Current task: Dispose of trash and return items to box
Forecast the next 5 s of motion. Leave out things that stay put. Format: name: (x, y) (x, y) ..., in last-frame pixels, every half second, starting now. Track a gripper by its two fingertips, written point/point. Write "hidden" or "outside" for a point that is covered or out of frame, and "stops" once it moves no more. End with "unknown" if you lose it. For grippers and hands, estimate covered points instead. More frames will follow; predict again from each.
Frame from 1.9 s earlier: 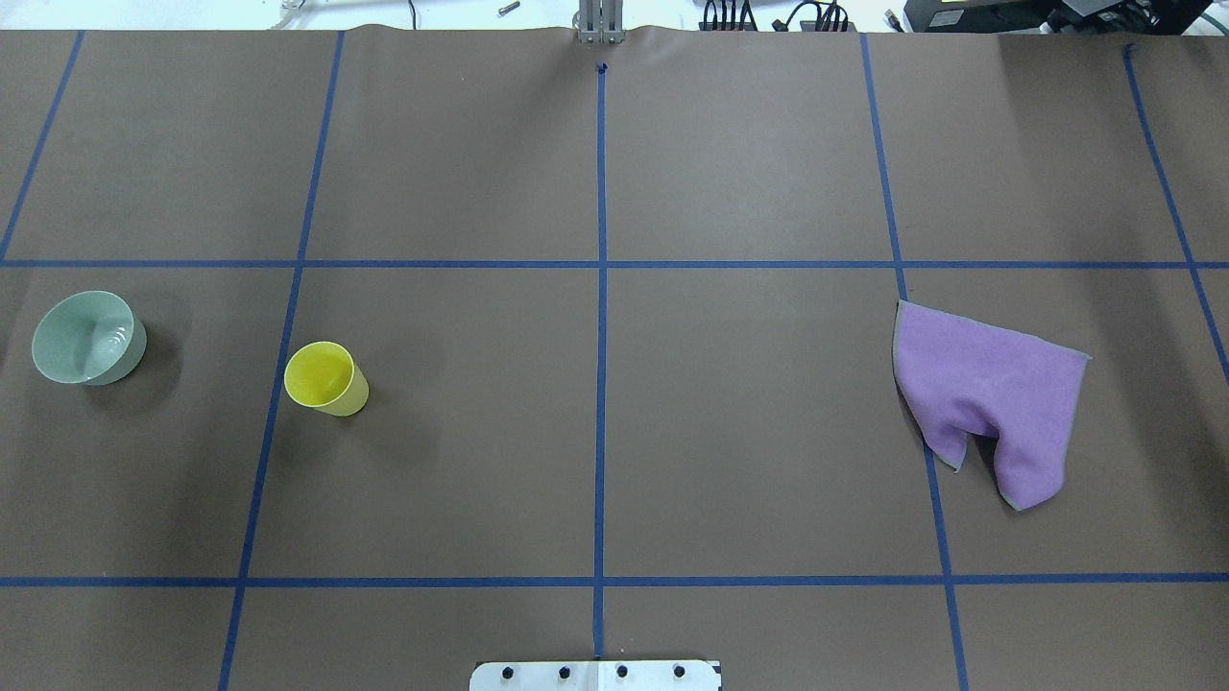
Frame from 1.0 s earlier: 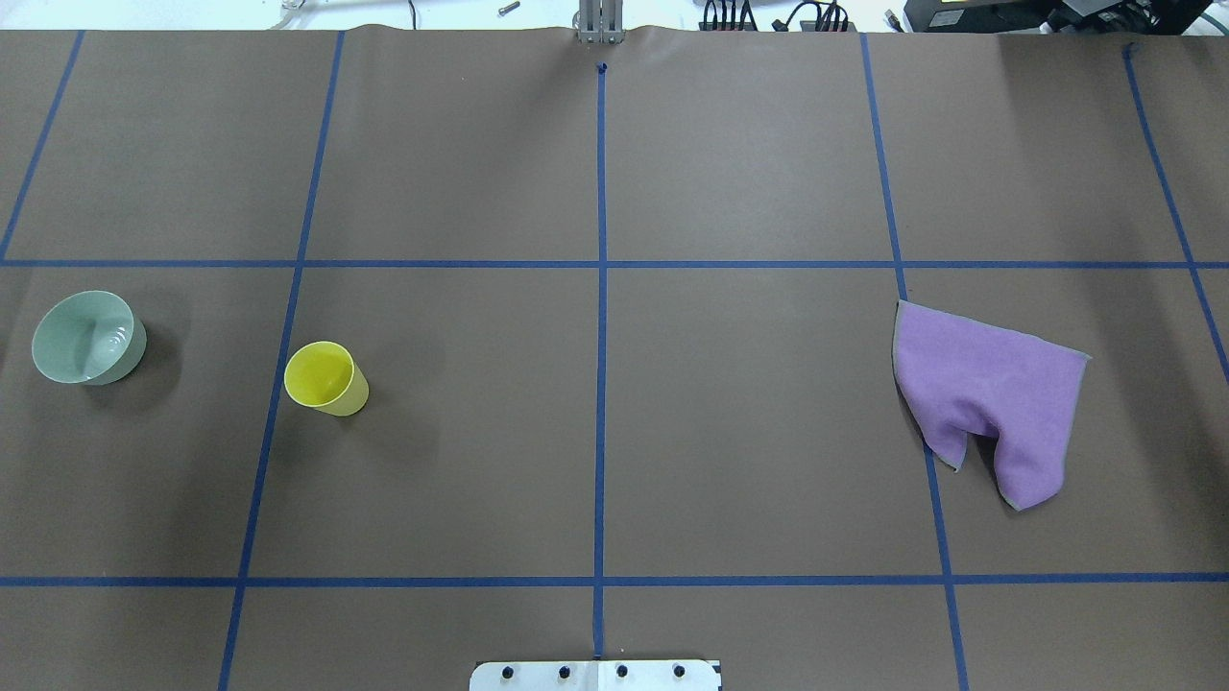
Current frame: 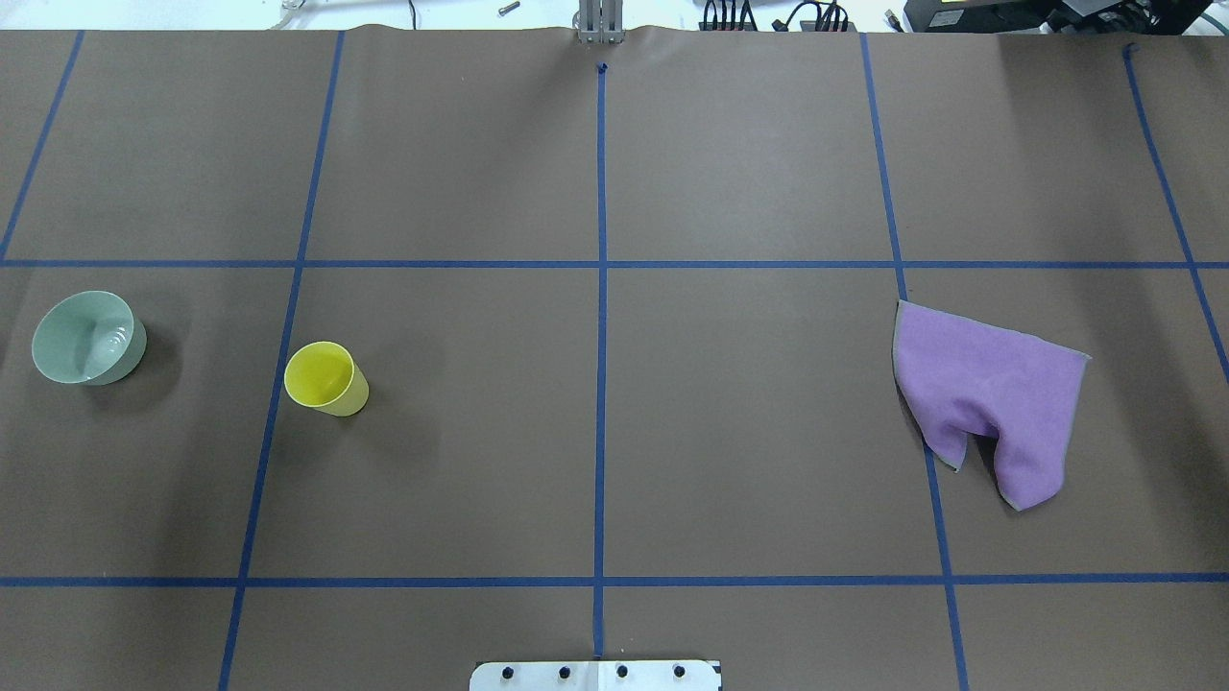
pale green bowl: (88, 338) (88, 338) (88, 338) (88, 338) (88, 338) (93, 334) (101, 328) (19, 274) hidden hidden hidden
robot's left gripper: outside outside outside outside/(28, 284) (33, 335)/(94, 326) (82, 352)/(110, 347) (88, 351)/(89, 351) outside outside outside outside
robot's right gripper: outside outside outside outside outside outside outside outside (1195, 249)/outside (1051, 296)/(1121, 293) (976, 354)/(1042, 347)

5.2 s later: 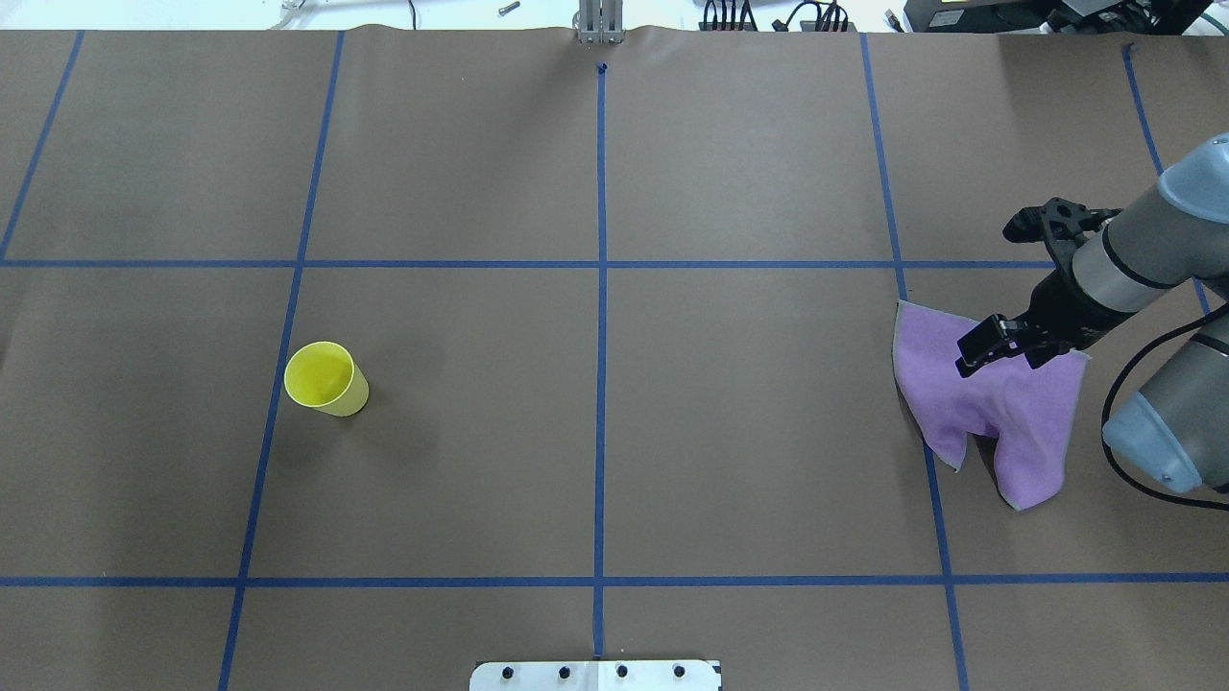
robot's right gripper: (964, 369)/(1030, 361) (956, 378)/(1021, 368) (949, 382)/(1014, 371) (949, 381)/(1014, 370) (947, 387)/(1011, 375) (939, 390)/(999, 378) (958, 389)/(974, 386) (976, 390)/(976, 390) (985, 393)/(992, 391) (972, 412)/(1032, 399) (973, 420)/(1035, 406)

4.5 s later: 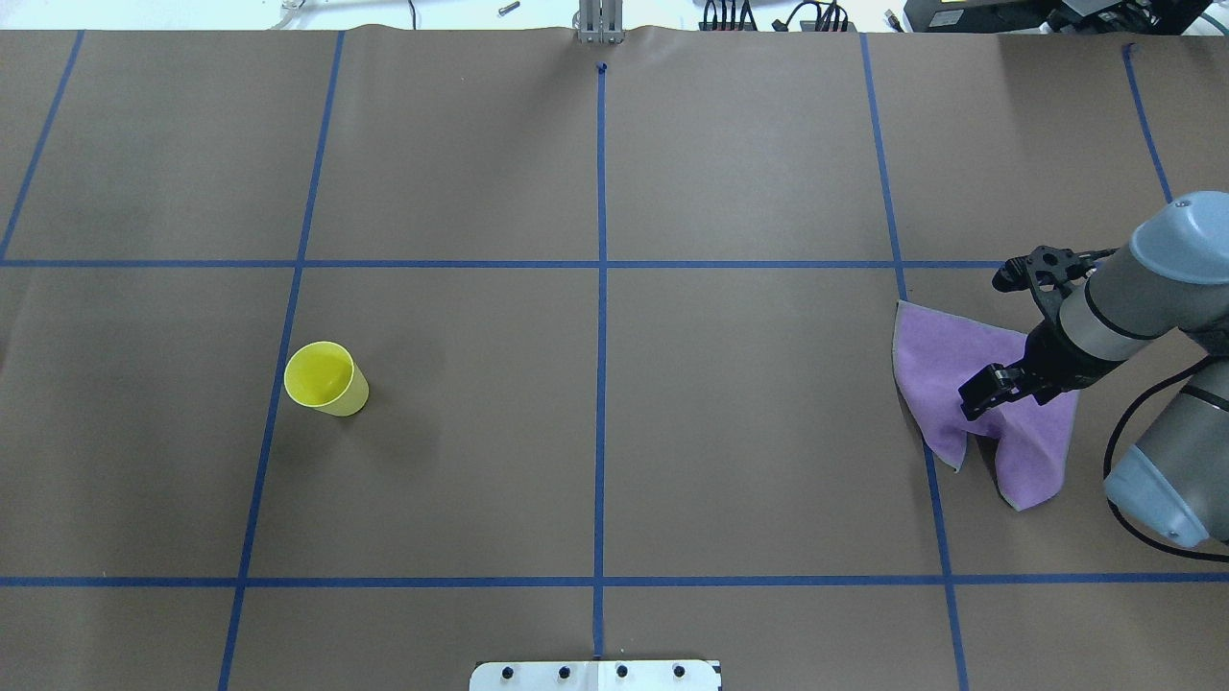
yellow cup: (326, 378) (326, 378) (326, 378) (326, 378) (326, 378) (326, 378) (326, 378) (347, 375) (368, 372) (378, 354) (313, 287)
purple cloth: (991, 393) (988, 393) (985, 392) (984, 379) (1034, 329) (1103, 290) (1173, 266) (1195, 262) (1215, 259) hidden hidden
robot's left gripper: outside outside outside (32, 282)/(92, 248) (140, 299)/(202, 274) (236, 339)/(300, 322) (270, 377)/(330, 365) (284, 390)/(335, 382) (341, 384)/(343, 384) (367, 379)/(369, 379) (310, 314)/(312, 313)
robot's right gripper: (971, 413)/(1033, 399) (973, 420)/(1035, 406) (985, 421)/(1000, 418) (1002, 383)/(1004, 382) (1067, 305)/(1069, 305) (1149, 249)/(1151, 249) (1225, 229)/(1227, 229) outside outside outside outside

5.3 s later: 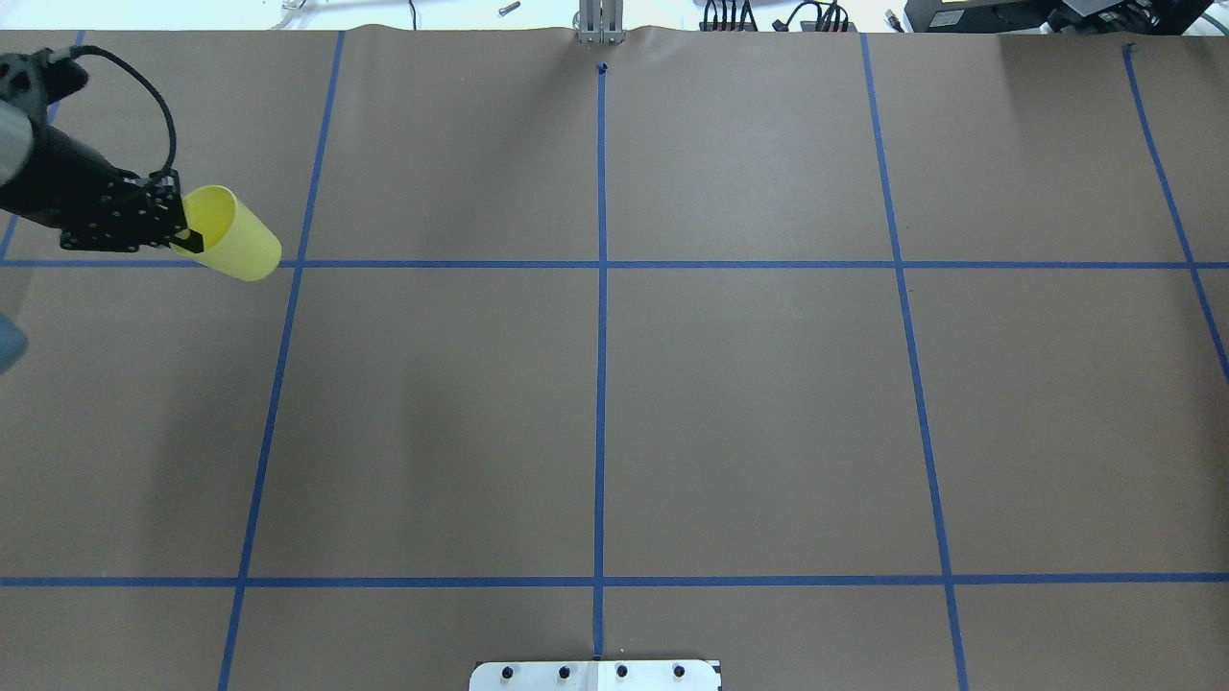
yellow cup: (228, 232) (52, 160) hidden hidden hidden hidden hidden hidden hidden hidden hidden
robot's left gripper: (212, 259)/(213, 258) (36, 188)/(38, 187) outside outside outside outside outside outside outside outside outside

